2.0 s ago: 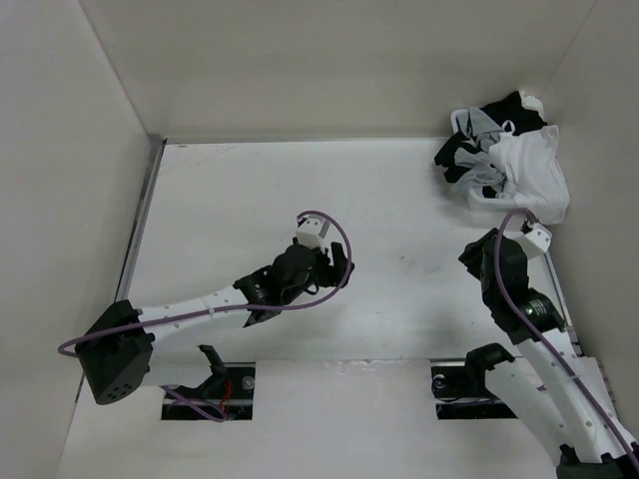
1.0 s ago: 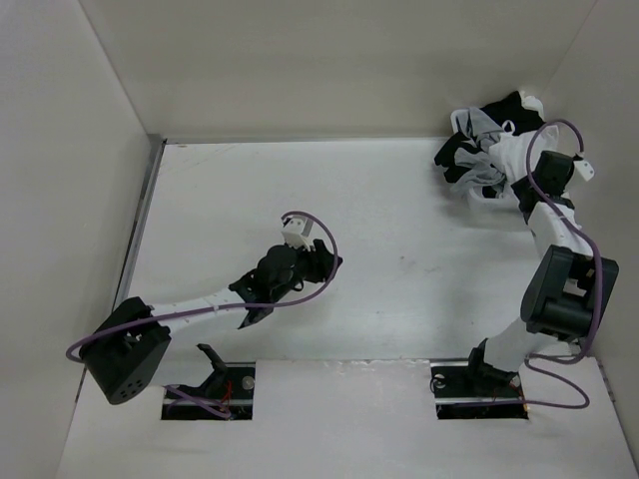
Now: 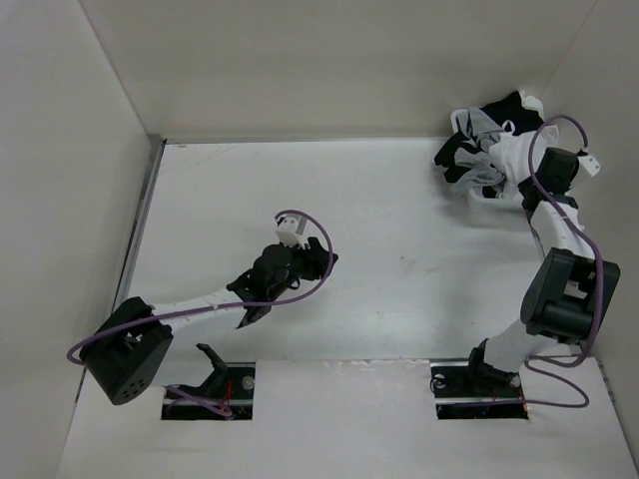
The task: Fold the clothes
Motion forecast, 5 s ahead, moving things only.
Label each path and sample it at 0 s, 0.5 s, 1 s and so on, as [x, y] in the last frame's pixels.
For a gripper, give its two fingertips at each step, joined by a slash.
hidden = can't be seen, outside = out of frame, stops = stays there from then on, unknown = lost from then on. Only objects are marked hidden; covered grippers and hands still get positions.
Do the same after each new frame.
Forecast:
white tank top: [532, 172] [532, 172] [532, 171] [488, 181] [403, 216] [354, 252] [336, 264] [336, 264] [336, 263] [330, 263] [317, 261]
robot's left gripper: [321, 252]/[336, 255] [321, 252]/[336, 255] [320, 252]/[335, 254] [315, 249]/[330, 250] [269, 227]/[282, 223] [266, 246]/[279, 241] [275, 252]/[287, 247] [281, 241]/[283, 240] [276, 243]/[278, 242] [274, 241]/[276, 240] [235, 169]/[238, 168]
robot's right gripper: [533, 188]/[533, 188] [519, 190]/[524, 195] [522, 191]/[522, 191] [514, 144]/[514, 144] [415, 122]/[415, 122] [392, 178]/[399, 182] [324, 292]/[325, 292] [301, 317]/[309, 313] [287, 311]/[294, 307] [296, 310]/[296, 310] [361, 203]/[361, 203]

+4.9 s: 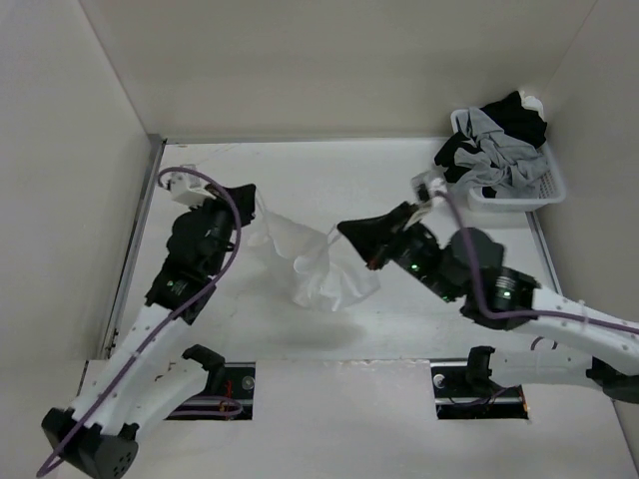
white tank top: [316, 263] [323, 251] [332, 248] [332, 238] [332, 237] [332, 237] [329, 237] [331, 237] [332, 237] [332, 237] [330, 231]
robot's left gripper: [251, 185]/[253, 184] [189, 152]/[191, 152] [254, 157]/[257, 156] [271, 154]/[282, 150] [262, 270]/[274, 265] [281, 288]/[286, 286] [261, 279]/[272, 276] [262, 294]/[275, 289] [268, 292]/[276, 289] [272, 290]/[276, 289] [269, 281]/[271, 280]
robot's right gripper: [337, 223]/[337, 223] [437, 172]/[437, 172] [396, 140]/[396, 140] [393, 156]/[397, 158] [393, 267]/[399, 269] [389, 285]/[392, 286] [386, 279]/[392, 281] [392, 285]/[397, 286] [394, 281]/[402, 284] [397, 280]/[400, 281] [398, 273]/[398, 273]

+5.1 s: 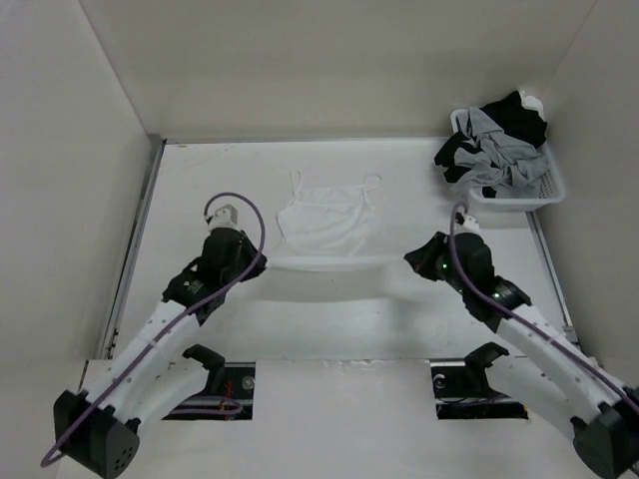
white tank top: [329, 230] [334, 222] [315, 214] [325, 147] [324, 240] [319, 275] [320, 249] stops
robot's left gripper: [262, 258]/[265, 257] [223, 166]/[225, 165] [240, 155]/[242, 153] [242, 130]/[244, 128] [252, 272]/[253, 270] [254, 258]/[256, 256] [262, 197]/[264, 195] [252, 220]/[258, 214] [250, 268]/[258, 261] [251, 268]/[259, 261] [255, 264]/[258, 261]
robot's right gripper: [406, 254]/[406, 254] [459, 173]/[459, 173] [399, 150]/[399, 150] [417, 131]/[417, 131] [392, 293]/[392, 293] [389, 281]/[389, 281] [391, 211]/[391, 211] [389, 217]/[391, 218] [381, 280]/[388, 282] [373, 285]/[379, 287] [375, 282]/[375, 282]

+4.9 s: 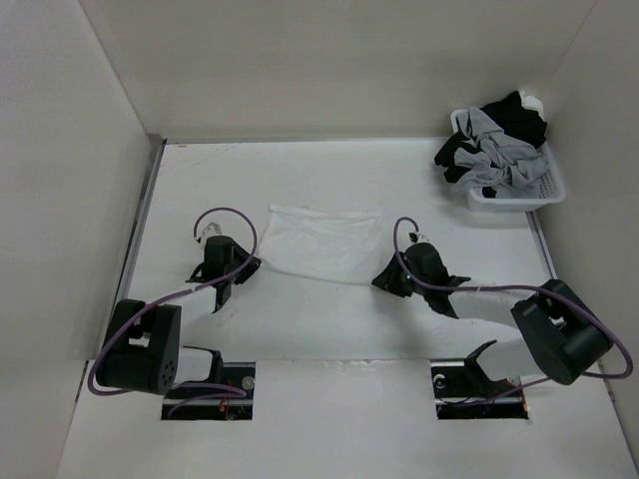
white tank top: [321, 245] [320, 251] [315, 283] [325, 263] [329, 254] [326, 263] [326, 263] [341, 263] [336, 261] [326, 264] [326, 264]
robot's left gripper: [254, 264]/[259, 260] [256, 260]/[258, 258] [231, 237]/[233, 236] [261, 230]/[262, 228] [263, 223]/[265, 222] [256, 260]/[258, 258] [245, 266]/[252, 260] [261, 270]/[268, 264] [276, 270]/[283, 265] [266, 262]/[273, 257] [278, 262]/[286, 258]
robot's right gripper: [373, 281]/[376, 282] [375, 273]/[375, 273] [395, 265]/[395, 265] [393, 233]/[393, 233] [395, 231]/[395, 231] [389, 281]/[389, 281] [385, 276]/[393, 280] [395, 261]/[395, 261] [374, 234]/[374, 234] [306, 260]/[309, 259] [356, 253]/[356, 253]

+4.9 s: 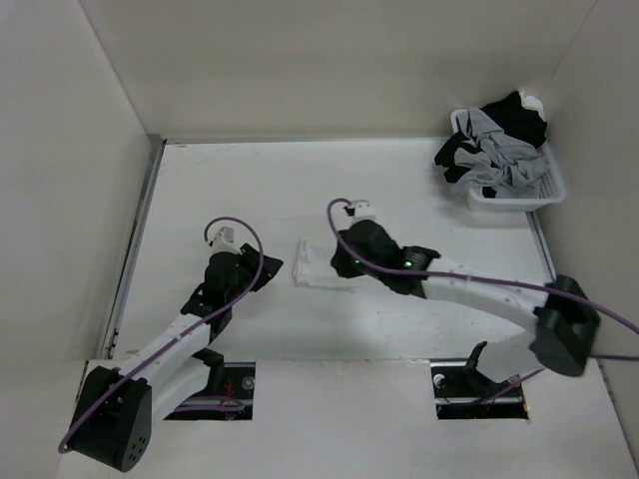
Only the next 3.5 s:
robot's left gripper: [273, 265]/[280, 261] [266, 255]/[278, 250] [293, 251]/[300, 249] [309, 254]/[314, 253] [301, 238]/[305, 236] [289, 227]/[297, 223] [245, 257]/[260, 249] [251, 267]/[266, 259]
robot's right gripper: [333, 260]/[335, 260] [424, 242]/[426, 243] [409, 247]/[409, 247] [384, 258]/[384, 258] [348, 271]/[348, 271] [346, 266]/[349, 266] [409, 235]/[418, 238] [420, 242]/[428, 246]

